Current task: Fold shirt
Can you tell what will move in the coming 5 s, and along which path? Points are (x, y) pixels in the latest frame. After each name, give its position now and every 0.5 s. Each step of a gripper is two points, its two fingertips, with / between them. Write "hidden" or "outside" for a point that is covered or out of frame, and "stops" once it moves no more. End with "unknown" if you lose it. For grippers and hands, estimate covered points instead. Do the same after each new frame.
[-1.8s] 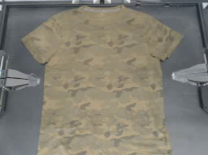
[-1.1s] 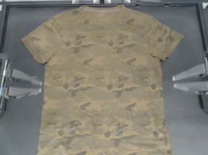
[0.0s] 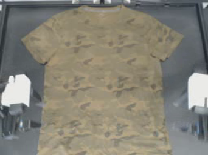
camouflage t-shirt: (103, 80) (103, 80) (103, 80) (103, 80) (103, 80) (103, 80) (103, 80) (104, 82) (105, 84) (106, 88) (106, 86)
robot's left gripper: (46, 101)/(43, 128) (44, 121)/(44, 149) (49, 134)/outside (51, 142)/outside (49, 143)/outside (48, 145)/outside outside outside outside outside (28, 146)/(29, 148)
robot's right gripper: (173, 127)/(173, 100) (165, 150)/(167, 123) outside/(162, 135) outside/(160, 143) outside/(159, 142) outside/(158, 141) outside/(158, 154) outside outside outside (182, 137)/(182, 135)

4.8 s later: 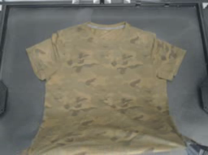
camouflage t-shirt: (106, 90) (106, 80) (106, 70) (106, 65) (106, 62) (106, 59) (107, 57) (107, 58) stops
robot's left gripper: outside (25, 121)/(26, 123) (27, 82)/(27, 84) (28, 50)/(29, 51) (35, 35)/(35, 37) (41, 25)/(42, 27) (45, 23)/(46, 24) (51, 24)/(52, 25) (50, 24)/(56, 34) (50, 12)/(63, 31) (40, 21)/(55, 39)
robot's right gripper: (182, 149)/(183, 147) (177, 117)/(178, 115) (177, 82)/(178, 80) (173, 51)/(174, 49) (170, 34)/(171, 32) (170, 23)/(171, 21) (165, 19)/(166, 18) (160, 25)/(161, 23) (156, 33)/(160, 28) (151, 33)/(164, 19) (157, 37)/(173, 24)

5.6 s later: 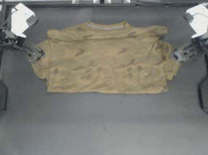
robot's left gripper: (32, 43)/(48, 55) (31, 50)/(47, 61) (32, 53)/(48, 64) (33, 54)/(48, 66) (35, 57)/(50, 68) (36, 57)/(49, 67) (41, 62)/(44, 64) (47, 64)/(48, 64) (53, 53)/(54, 53) (67, 47)/(68, 48) (82, 49)/(82, 50)
robot's right gripper: (167, 57)/(183, 50) (167, 57)/(185, 52) (167, 57)/(185, 53) (165, 60)/(183, 57) (164, 62)/(182, 58) (163, 63)/(181, 59) (169, 65)/(173, 64) (167, 63)/(168, 62) (161, 51)/(162, 50) (148, 46)/(149, 45) (132, 46)/(133, 45)

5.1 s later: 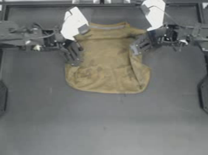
robot's left gripper: (85, 50)/(86, 51) (97, 51)/(98, 52) (104, 55)/(105, 57) (100, 47)/(110, 65) (97, 40)/(107, 59) (89, 37)/(99, 57) (88, 37)/(97, 58) (88, 38)/(97, 59) (89, 39)/(97, 60) (89, 40)/(97, 61) (82, 41)/(90, 62)
robot's right gripper: (130, 46)/(131, 46) (126, 48)/(127, 47) (122, 52)/(123, 51) (114, 56)/(128, 47) (119, 49)/(133, 40) (136, 44)/(153, 32) (143, 42)/(159, 32) (144, 42)/(160, 33) (150, 42)/(153, 40) (144, 34)/(145, 34) (127, 30)/(127, 30)

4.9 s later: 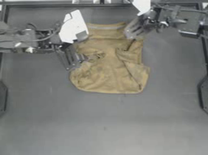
robot's left gripper: (83, 41)/(92, 62) (79, 42)/(88, 63) (79, 44)/(87, 65) (80, 43)/(88, 65) (84, 53)/(87, 77) (84, 67)/(84, 91) (85, 73)/(84, 95) (85, 74)/(84, 96) (86, 75)/(86, 97) (85, 72)/(85, 92) (83, 73)/(83, 89)
robot's right gripper: (129, 30)/(130, 30) (115, 33)/(115, 33) (104, 38)/(114, 31) (104, 38)/(118, 27) (120, 60)/(129, 40) (134, 82)/(135, 59) (137, 91)/(136, 70) (133, 96)/(133, 76) (134, 99)/(134, 79) (133, 100)/(133, 80) (133, 97)/(133, 80)

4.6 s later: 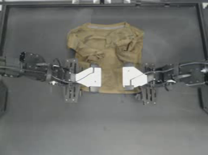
camouflage t-shirt: (108, 59) (107, 57) (107, 57) (108, 69) (106, 82) (105, 85) (106, 83) (107, 80) (108, 78) stops
robot's left gripper: (84, 72)/(84, 92) (82, 76)/(82, 87) (83, 83)/(82, 84) (83, 94)/(83, 95) (77, 106)/(77, 107) (74, 106)/(75, 108) (74, 85)/(74, 86) (76, 69)/(77, 70) (77, 65)/(77, 66) (78, 65)/(79, 67) (78, 56)/(83, 74)
robot's right gripper: (134, 100)/(133, 81) (133, 94)/(134, 82) (135, 89)/(135, 88) (137, 98)/(137, 96) (144, 105)/(144, 103) (145, 105)/(145, 104) (143, 84)/(144, 82) (143, 67)/(144, 66) (139, 63)/(140, 62) (140, 63)/(140, 62) (131, 69)/(141, 55)

